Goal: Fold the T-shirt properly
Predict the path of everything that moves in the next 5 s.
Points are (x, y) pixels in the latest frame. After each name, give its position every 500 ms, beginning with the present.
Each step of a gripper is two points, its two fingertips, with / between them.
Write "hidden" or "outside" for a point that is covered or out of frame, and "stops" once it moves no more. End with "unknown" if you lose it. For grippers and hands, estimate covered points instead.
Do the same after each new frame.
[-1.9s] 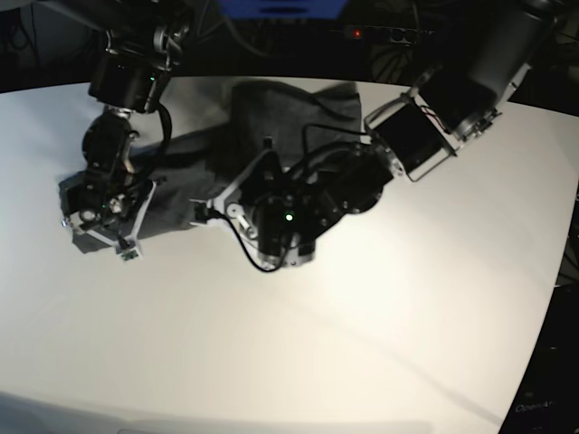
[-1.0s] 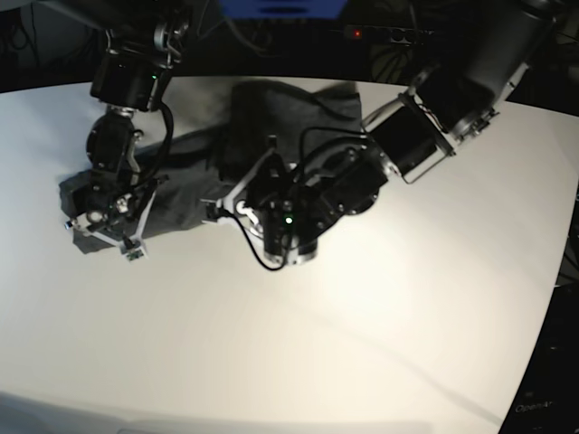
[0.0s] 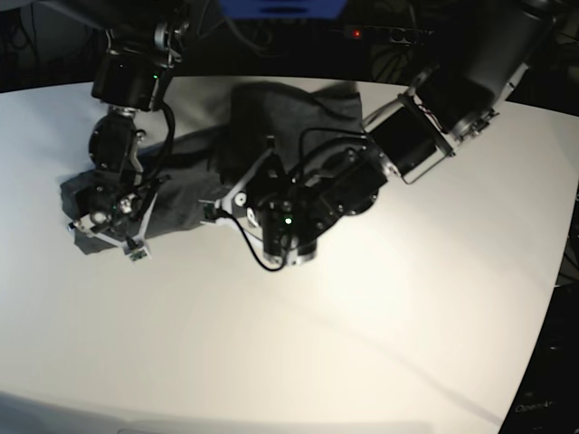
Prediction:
robot's left gripper: (262, 189)/(262, 187) (264, 214)/(264, 212) (259, 230)/(259, 228) (260, 248)/(257, 212) (265, 243)/(262, 214) (251, 228)/(252, 199) (257, 220)/(258, 192) (258, 215)/(258, 187) (259, 196)/(260, 189) (259, 203)/(259, 200) (266, 231)/(266, 228)

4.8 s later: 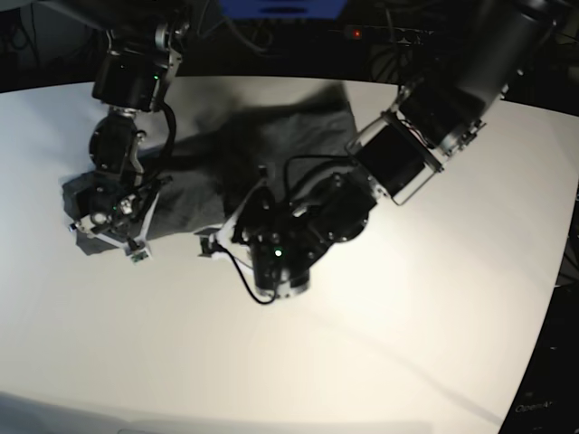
dark grey T-shirt: (233, 174) (232, 175) (231, 177) (231, 177) (231, 178) (231, 179) (231, 179) (231, 179) (226, 184) (214, 191) (203, 193)
robot's left gripper: (262, 217)/(262, 215) (262, 222)/(262, 219) (259, 225)/(258, 216) (248, 249)/(245, 232) (291, 192)/(291, 189) (316, 167)/(315, 164) (356, 162)/(356, 159) (361, 157)/(360, 155) (355, 170)/(354, 167) (349, 189)/(348, 187) (350, 194)/(349, 192)
robot's right gripper: (140, 196)/(139, 196) (140, 196)/(140, 196) (140, 196)/(140, 196) (140, 196)/(140, 196) (141, 196)/(140, 197) (140, 199)/(140, 199) (141, 199)/(140, 199) (141, 197)/(140, 198) (138, 198)/(137, 198) (124, 200)/(123, 200) (107, 194)/(107, 194)

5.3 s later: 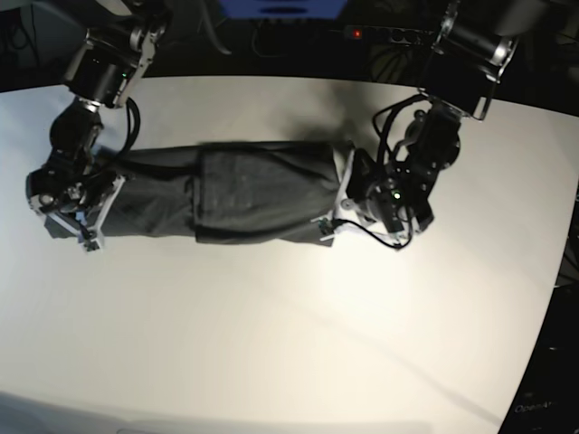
dark grey T-shirt: (197, 193) (184, 189) stops
robot's left gripper: (358, 195)/(357, 192) (357, 194)/(356, 192) (353, 194)/(351, 192) (344, 194)/(343, 192) (345, 196)/(344, 193) (342, 198)/(341, 196) (344, 198)/(343, 196) (345, 198)/(343, 196) (357, 197)/(356, 195) stops
robot's right gripper: (103, 192)/(102, 192) (101, 194)/(101, 195) (63, 224)/(63, 224) (9, 212)/(9, 213) (20, 218)/(1, 217) (21, 216)/(3, 207) (19, 193)/outside (23, 188)/(3, 175) (12, 206)/outside (27, 208)/(12, 194) (40, 206)/(25, 192)

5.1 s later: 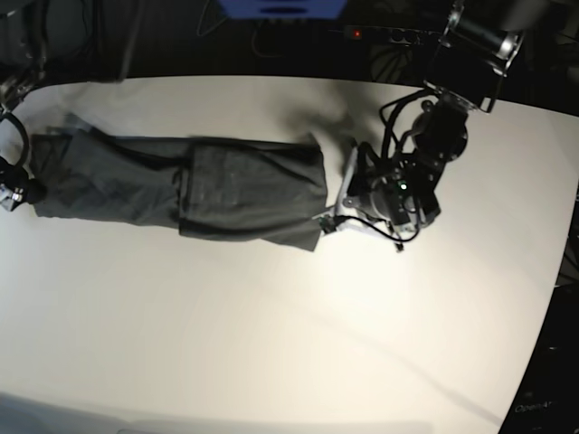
dark grey T-shirt: (181, 188) (181, 188) (181, 188) (181, 188) (181, 188) (181, 188) (181, 188) (181, 188) (181, 188) (184, 189) (195, 190)
robot's right gripper: (41, 201)/(26, 187) (50, 194)/(34, 181) (55, 192)/(38, 179) (42, 199)/(23, 190) (43, 193)/(23, 184) (46, 187)/(26, 179) (52, 196)/(31, 189) (55, 192)/(35, 183) (53, 191)/(35, 183) (55, 197)/(52, 196) (60, 204)/(57, 203)

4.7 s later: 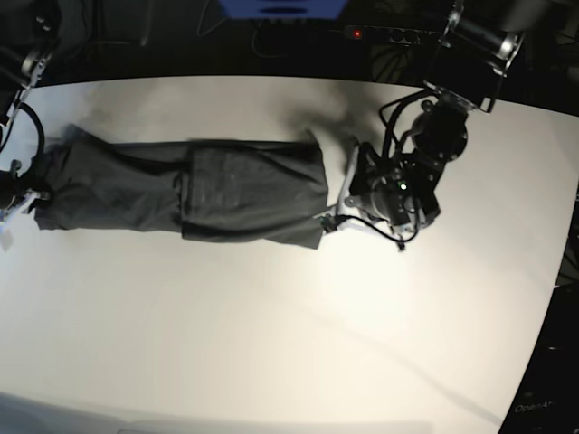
dark grey T-shirt: (185, 190) (201, 191) (207, 193) (214, 196) (220, 198) (236, 197) (252, 194) (264, 195) (276, 195) (284, 194) (289, 193)
robot's left gripper: (361, 196)/(360, 194) (361, 196)/(360, 194) (360, 196)/(358, 193) (361, 192)/(360, 190) (359, 193)/(358, 191) (359, 194)/(358, 191) (358, 194)/(357, 192) (358, 194)/(357, 192) (358, 193)/(357, 191) (375, 192)/(374, 189) (395, 192)/(394, 190)
robot's right gripper: (51, 203)/(48, 202) (75, 204)/(72, 203) (77, 227)/(74, 228) (76, 233)/(72, 233) (105, 237)/(102, 238) (157, 232)/(153, 234) (243, 228)/(240, 231) (285, 225)/(281, 228) (319, 209)/(315, 212) (345, 208)/(342, 210) (355, 204)/(351, 207)

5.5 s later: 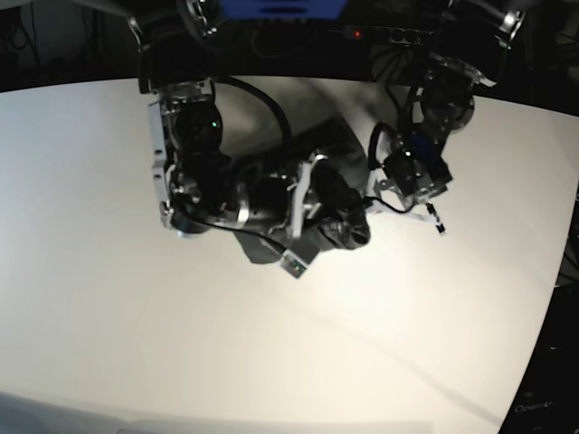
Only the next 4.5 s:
dark grey T-shirt: (294, 191) (293, 190) (292, 189) (291, 189) (291, 189) (291, 189) (292, 193) (285, 202) (272, 212) (271, 212)
robot's left gripper: (397, 188)/(396, 186) (397, 180)/(396, 177) (387, 181)/(386, 179) (361, 151)/(360, 149) (362, 161)/(361, 159) (364, 160)/(363, 157) (379, 163)/(378, 161) (365, 183)/(364, 180) (346, 223)/(345, 221) (369, 275)/(367, 273)
robot's right gripper: (358, 198)/(354, 202) (365, 188)/(344, 209) (349, 203)/(347, 206) (279, 271)/(279, 272) (283, 264)/(283, 265) (246, 271)/(246, 271) (223, 219)/(223, 219) (225, 207)/(224, 208) (199, 194)/(198, 194) (197, 166)/(197, 166)

